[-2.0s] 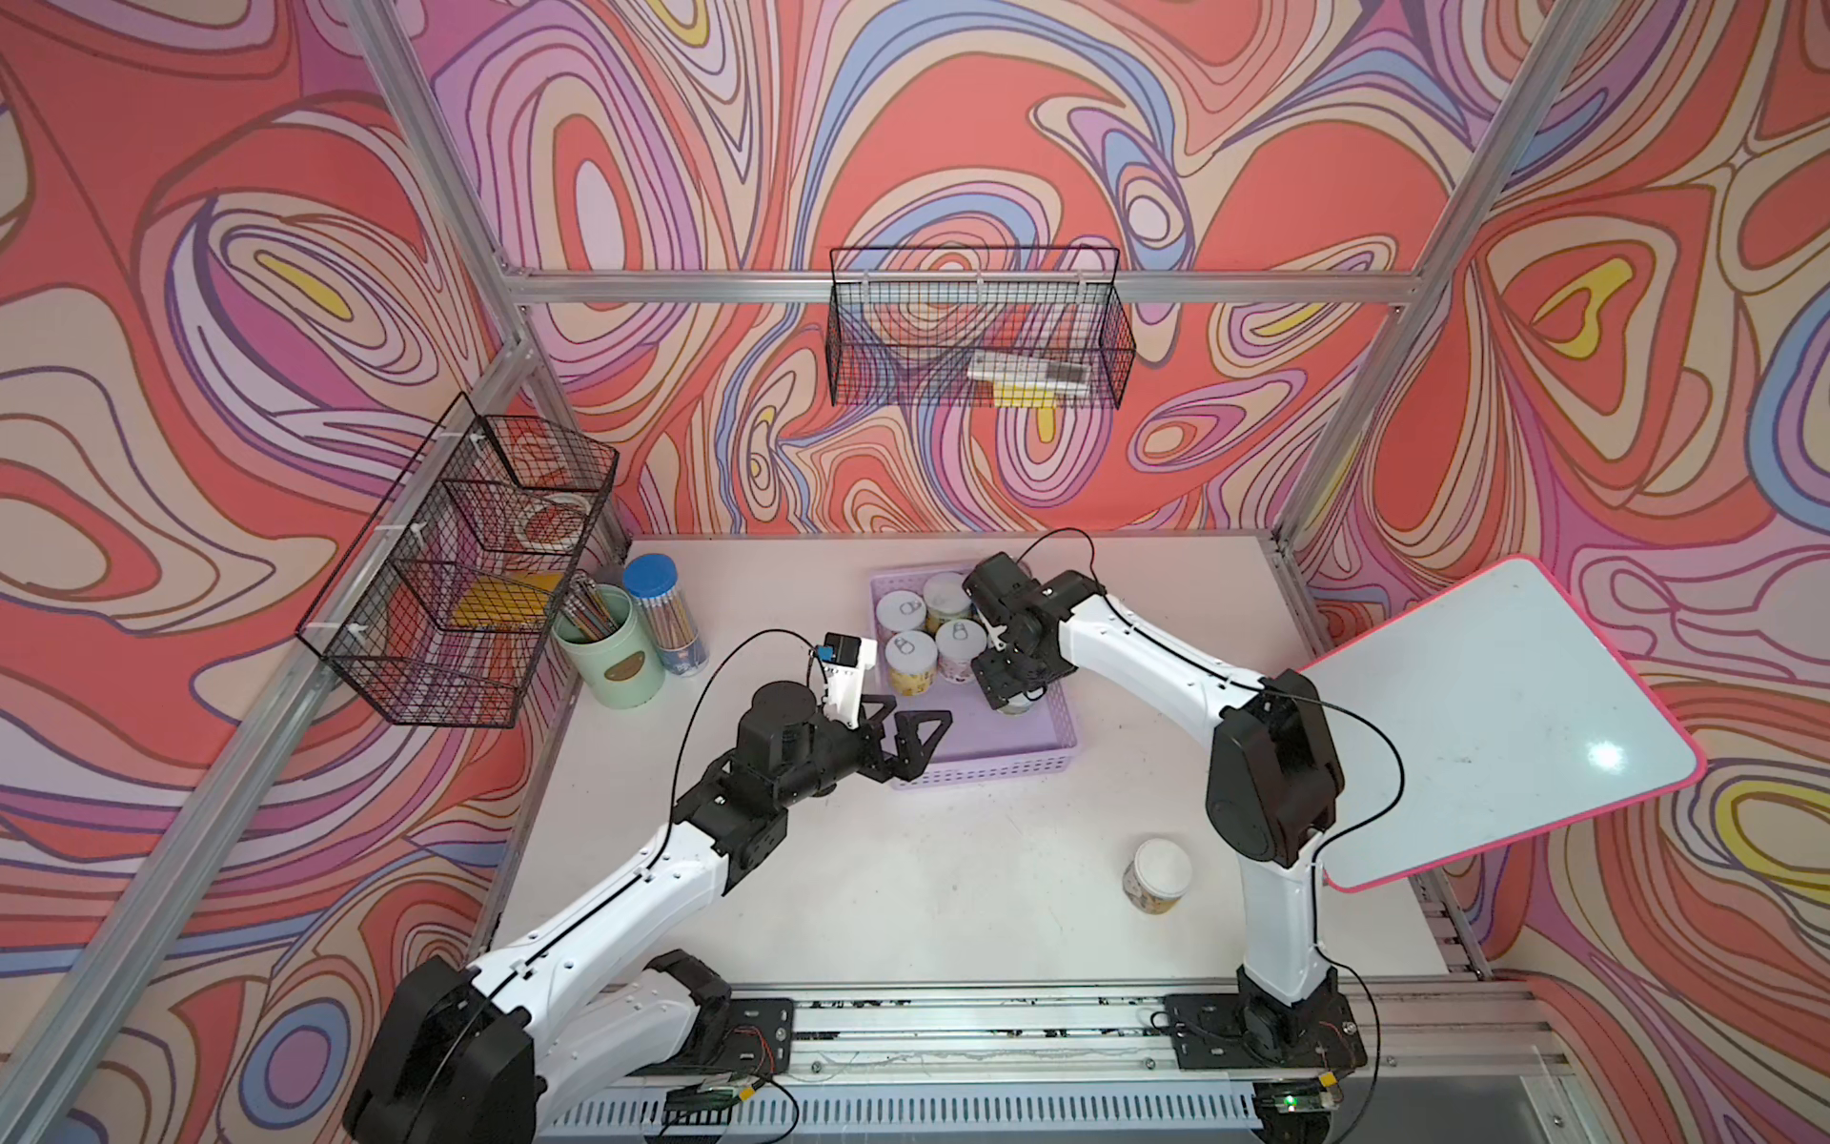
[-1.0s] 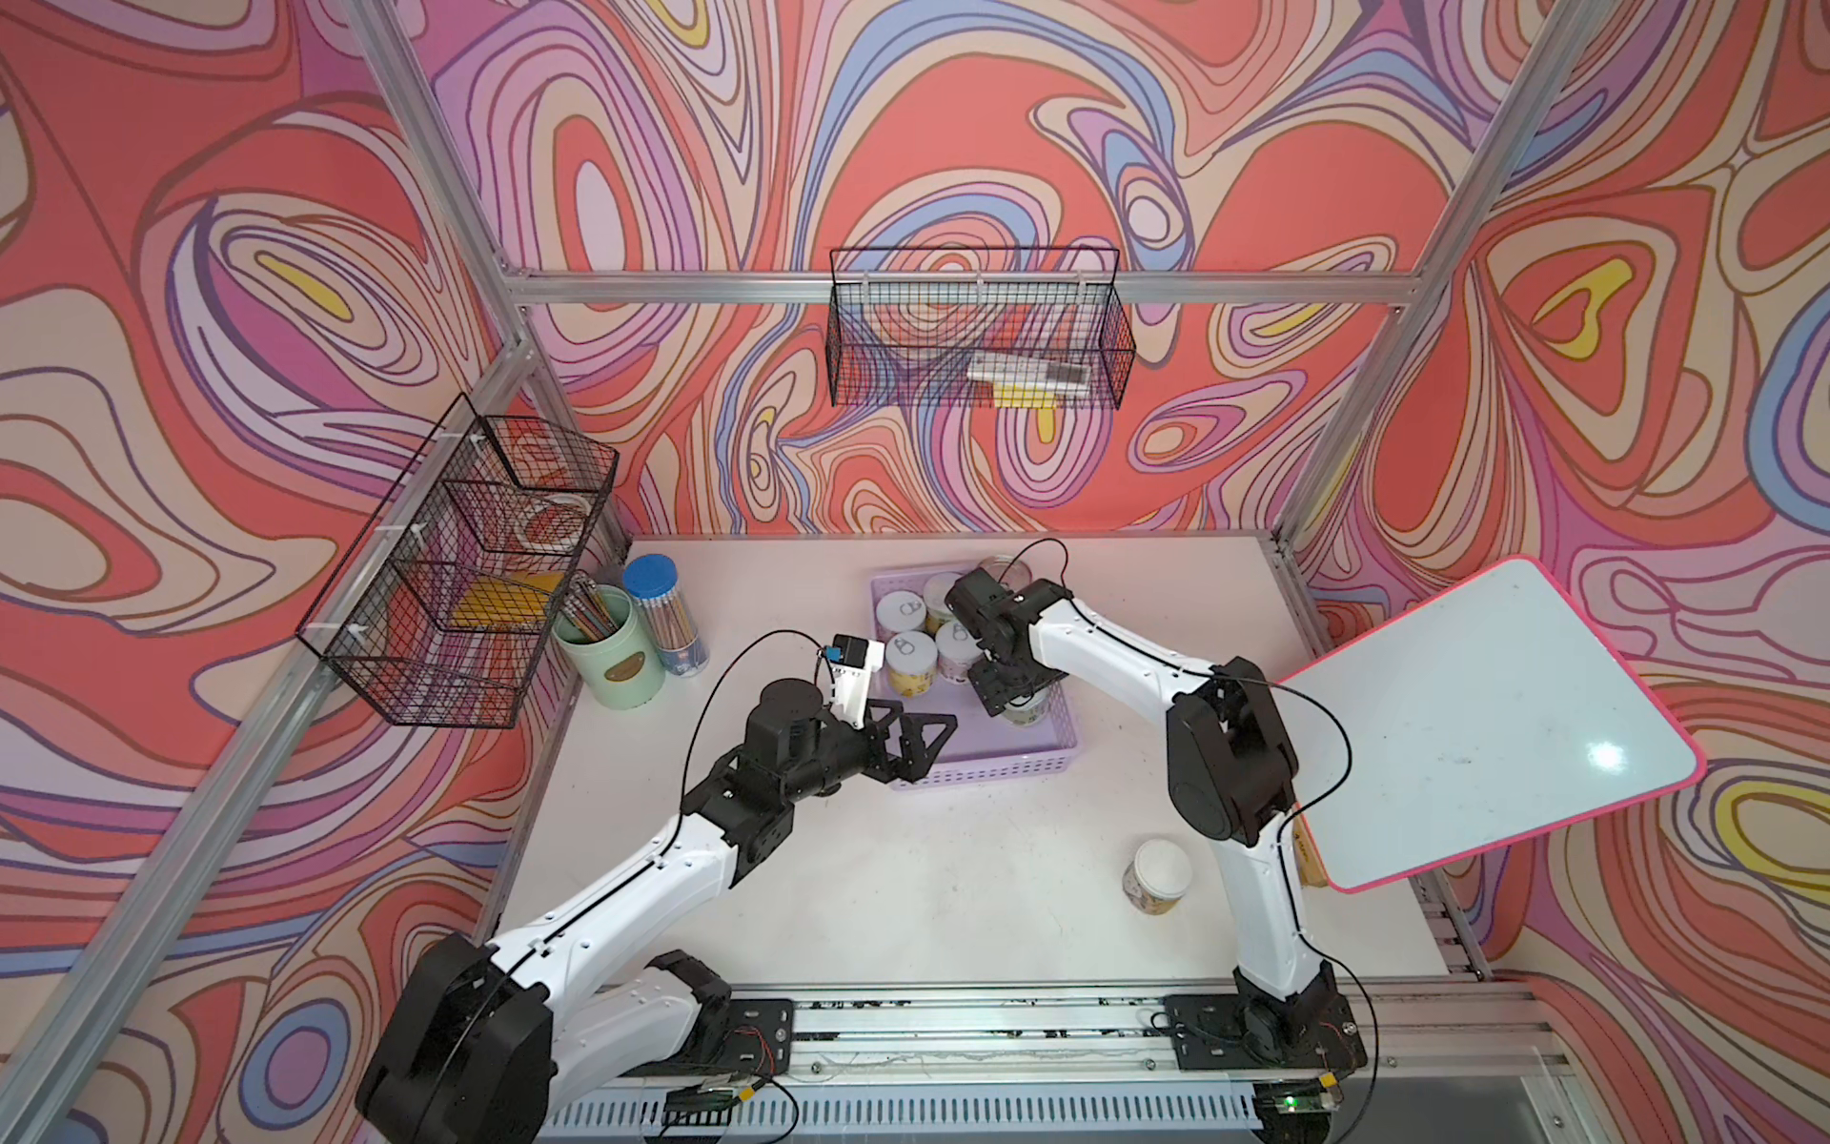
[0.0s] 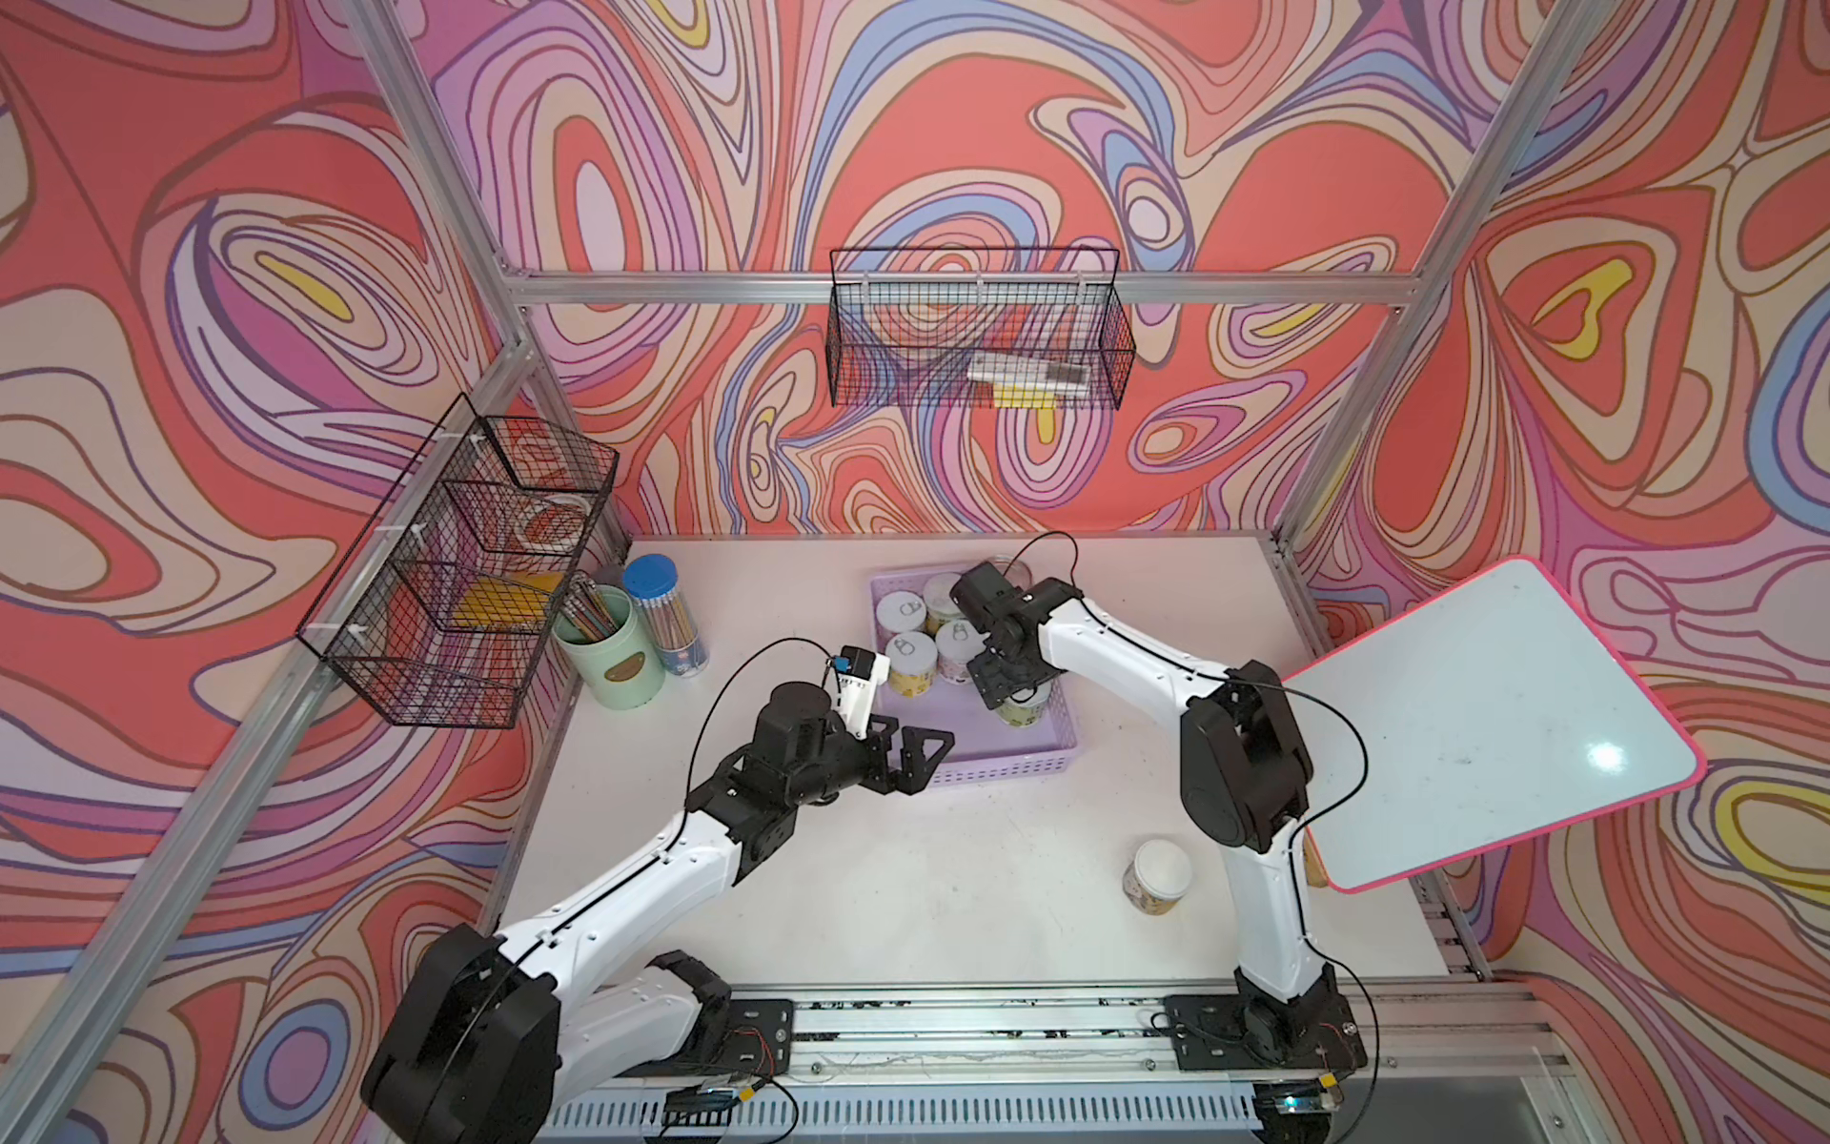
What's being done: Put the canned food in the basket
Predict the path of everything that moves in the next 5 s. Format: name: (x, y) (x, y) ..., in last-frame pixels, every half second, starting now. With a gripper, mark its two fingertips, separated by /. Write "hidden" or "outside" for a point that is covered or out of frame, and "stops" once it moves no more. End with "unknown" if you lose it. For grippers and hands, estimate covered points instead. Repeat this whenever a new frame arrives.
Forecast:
orange-label can with white lid: (1155, 875) (1155, 875) (1155, 875) (1155, 875) (1155, 875) (1155, 875) (1155, 875) (1155, 875) (1157, 841) (1149, 789) (1109, 736)
robot's left gripper: (898, 724)/(952, 739) (913, 741)/(970, 774) (964, 782)/(1018, 830) (1049, 806)/(1098, 869) (1078, 813)/(1124, 880) (1076, 811)/(1123, 878) (1076, 811)/(1123, 878) (1076, 811)/(1123, 878) (1069, 801)/(1120, 864) (1021, 739)/(1075, 782) (971, 729)/(1023, 760)
robot's right gripper: (996, 689)/(1047, 664) (1008, 693)/(1069, 681) (1047, 764)/(1113, 764) (1098, 820)/(1179, 829) (1121, 849)/(1205, 867) (1129, 864)/(1203, 881) (1131, 861)/(1195, 880) (1136, 864)/(1193, 881) (1139, 839)/(1196, 852) (1133, 780)/(1192, 785) (1092, 728)/(1147, 728)

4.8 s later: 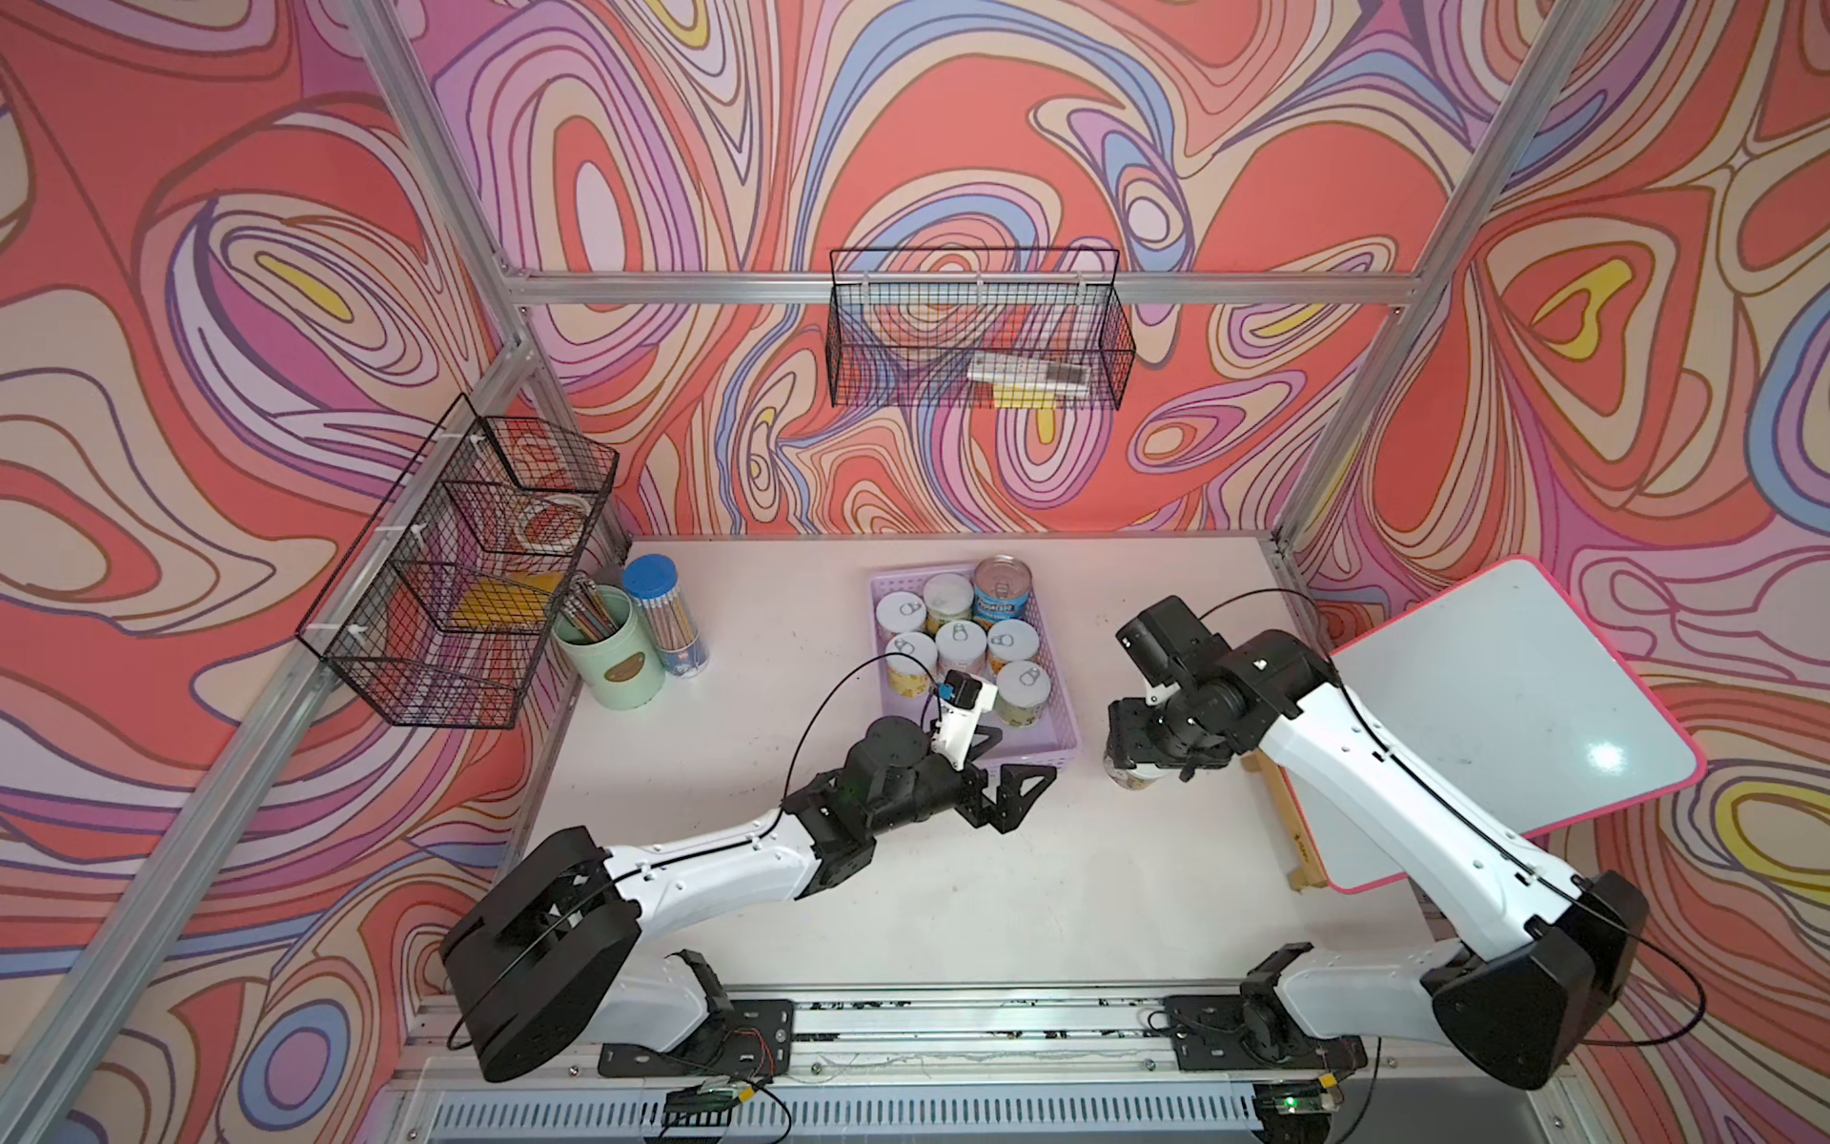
orange-label can with white lid: (1135, 755) (1069, 706) (989, 681) (970, 678) stops
robot's left gripper: (1001, 735)/(1054, 772) (917, 719)/(970, 744) (847, 717)/(903, 730) (824, 715)/(874, 715) (826, 711)/(876, 713) (826, 712)/(875, 713) (832, 725)/(884, 729) (855, 713)/(913, 728) (877, 708)/(943, 733) (852, 711)/(920, 735) (761, 683)/(833, 687)
robot's right gripper: (1115, 748)/(1172, 749) (1045, 706)/(1098, 702) (965, 684)/(1011, 669) (946, 683)/(988, 663) (950, 692)/(990, 671) (949, 690)/(990, 668) (949, 680)/(996, 655) (949, 668)/(1002, 646) (1003, 677)/(1062, 660) (1078, 658)/(1153, 658) (1143, 643)/(1221, 652)

